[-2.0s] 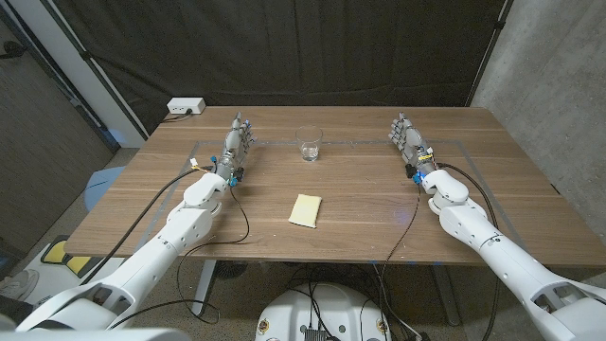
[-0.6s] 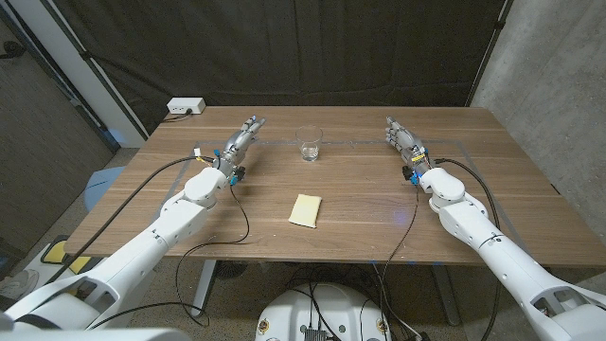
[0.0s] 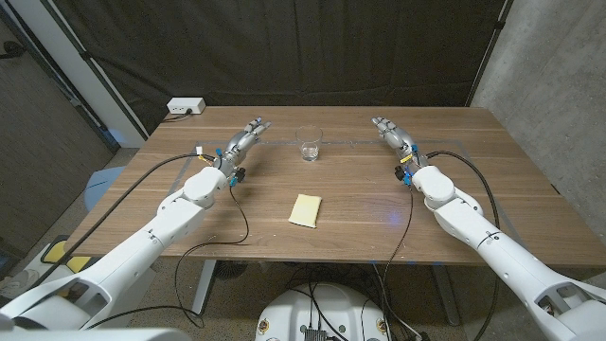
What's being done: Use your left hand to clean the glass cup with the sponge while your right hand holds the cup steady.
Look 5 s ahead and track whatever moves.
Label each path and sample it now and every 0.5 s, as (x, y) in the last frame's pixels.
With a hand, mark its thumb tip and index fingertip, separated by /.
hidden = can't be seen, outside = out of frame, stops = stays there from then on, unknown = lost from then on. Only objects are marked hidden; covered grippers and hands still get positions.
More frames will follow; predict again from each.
left robot hand: (259, 118)/(270, 123) (271, 129)/(260, 123) (277, 140)/(264, 131) (280, 151)/(269, 138) (285, 162)/(275, 143) (286, 170)/(278, 149) (285, 174)/(279, 151) (285, 177)/(280, 152) (283, 177)/(278, 152) stops
right robot hand: (373, 119)/(379, 117) (360, 123)/(369, 117) (346, 131)/(361, 119) (331, 139)/(348, 124) (320, 144)/(338, 129) (312, 149)/(333, 132) (307, 150)/(328, 132) (302, 150)/(323, 132) (296, 148)/(319, 129) (291, 147)/(313, 127) (291, 146)/(309, 128)

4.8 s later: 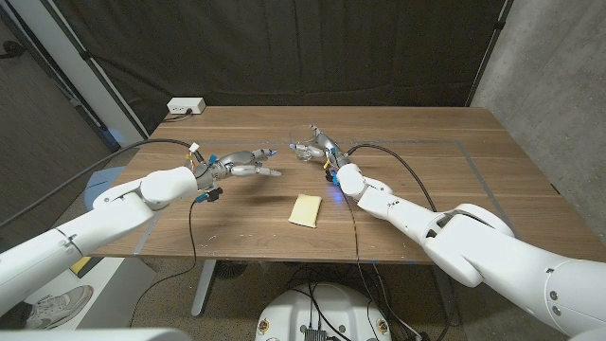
clear glass cup: (303, 142) (303, 140) (306, 135) (310, 132) (317, 127) (327, 123) (333, 119) (336, 117) (340, 116) stops
left robot hand: (281, 174)/(276, 152) (280, 171)/(275, 151) (282, 169)/(276, 149) (287, 168)/(281, 148) (292, 166)/(287, 146) (300, 170)/(300, 147) (304, 177)/(306, 158) (304, 185)/(307, 169) (304, 195)/(307, 180) (302, 203)/(306, 189) (298, 210)/(306, 193)
right robot hand: (290, 146)/(311, 126) (294, 146)/(307, 131) (299, 141)/(309, 131) (302, 134)/(310, 129) (312, 125)/(316, 123) (323, 121)/(329, 118) (329, 120)/(334, 115) (332, 119)/(337, 114) (336, 118)/(343, 112) stops

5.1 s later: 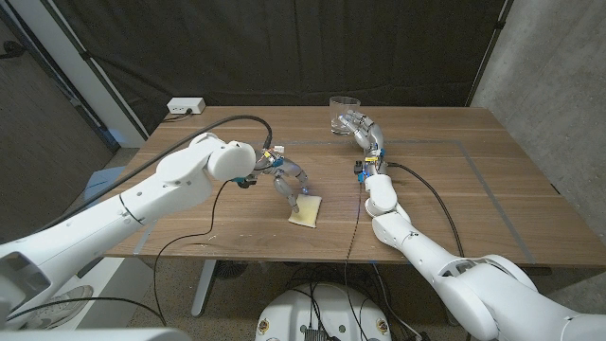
yellow sponge: (305, 210) (305, 210) (305, 210) (305, 204) (304, 182) (302, 160) (293, 141) (281, 127) (281, 114) (290, 107) (300, 106)
left robot hand: (297, 211)/(306, 193) (298, 215)/(307, 195) (299, 218)/(308, 197) (301, 212)/(307, 194) (302, 189)/(303, 172) (302, 166)/(299, 150) (295, 146)/(286, 127) (286, 130)/(272, 114) (287, 117)/(273, 105) (296, 110)/(283, 99) (306, 108)/(295, 96)

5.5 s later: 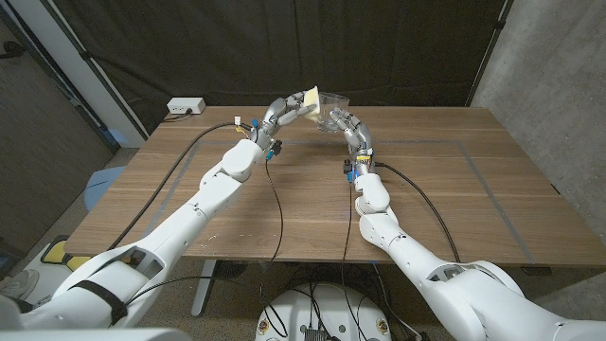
yellow sponge: (311, 104) (314, 113) (316, 114) (317, 114) (316, 115) (315, 115) (316, 119) (317, 123) (315, 121) (312, 117) (305, 119)
left robot hand: (315, 106)/(307, 93) (318, 114)/(310, 102) (321, 115)/(312, 101) (322, 115)/(314, 100) (321, 116)/(314, 101) (321, 117)/(314, 103) (321, 121)/(314, 106) (322, 125)/(315, 110) (321, 122)/(314, 106) (318, 118)/(311, 98) (312, 121)/(304, 99)
right robot hand: (331, 113)/(334, 109) (334, 108)/(337, 103) (336, 108)/(339, 103) (337, 110)/(341, 104) (337, 110)/(340, 105) (336, 111)/(340, 105) (336, 111)/(340, 105) (336, 110)/(339, 105) (338, 110)/(340, 106) (341, 111)/(343, 108) (344, 116)/(345, 113)

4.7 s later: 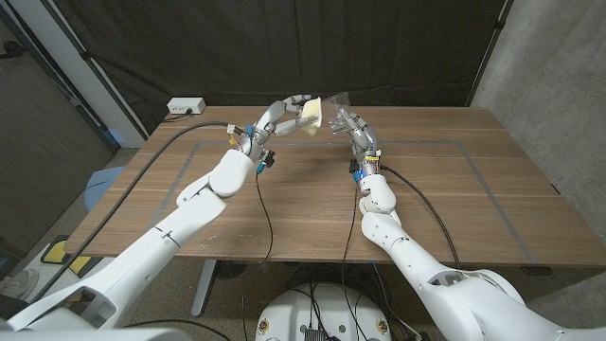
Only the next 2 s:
clear glass cup: (339, 113) (342, 118) (343, 123) (340, 127) (337, 132)
yellow sponge: (311, 117) (297, 123) (280, 130) (277, 140) (292, 158)
left robot hand: (317, 118)/(311, 97) (302, 125)/(294, 102) (282, 134)/(275, 110) (275, 141)/(268, 116) (279, 147)/(271, 118)
right robot hand: (342, 112)/(344, 109) (344, 117)/(346, 114) (345, 122)/(347, 118) (343, 126)/(345, 123) (340, 130)/(343, 127)

